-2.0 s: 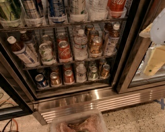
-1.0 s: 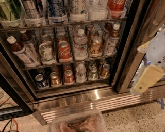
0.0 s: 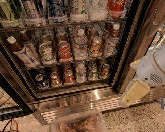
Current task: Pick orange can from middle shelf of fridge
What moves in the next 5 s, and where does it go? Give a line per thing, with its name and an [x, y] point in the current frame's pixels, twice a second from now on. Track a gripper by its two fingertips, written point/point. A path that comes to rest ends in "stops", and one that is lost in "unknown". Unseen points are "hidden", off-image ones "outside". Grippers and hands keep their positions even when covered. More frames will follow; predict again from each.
robot gripper with yellow fingers: [121, 105]/[130, 65] [115, 105]/[126, 70] [109, 104]/[121, 74] [103, 101]/[117, 78] [95, 91]/[111, 81] [93, 83]/[108, 76] [94, 80]/[108, 73] [90, 74]/[105, 68] [87, 67]/[103, 63] [87, 63]/[103, 60] [88, 60]/[104, 57]

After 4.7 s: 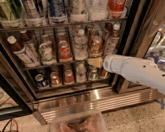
robot gripper with yellow fingers: [87, 61]/[104, 59] [88, 59]/[104, 56] [87, 56]/[104, 53] [88, 54]/[104, 51] [87, 51]/[103, 48] [87, 48]/[103, 45] [87, 46]/[102, 44] [88, 46]/[101, 44] [89, 46]/[102, 44] stops

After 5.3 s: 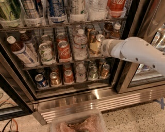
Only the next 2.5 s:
orange can: [97, 45] [96, 44] [96, 44] [94, 51] [91, 59] [85, 69]
orange can: [93, 39] [94, 41] [95, 46] stops
orange can: [89, 33] [90, 35] [92, 39] stops
robot gripper with yellow fingers: [90, 46]/[102, 44] [89, 44]/[101, 42] [88, 44]/[102, 42] [87, 51]/[100, 48] [84, 59]/[97, 56] [77, 68]/[91, 64]

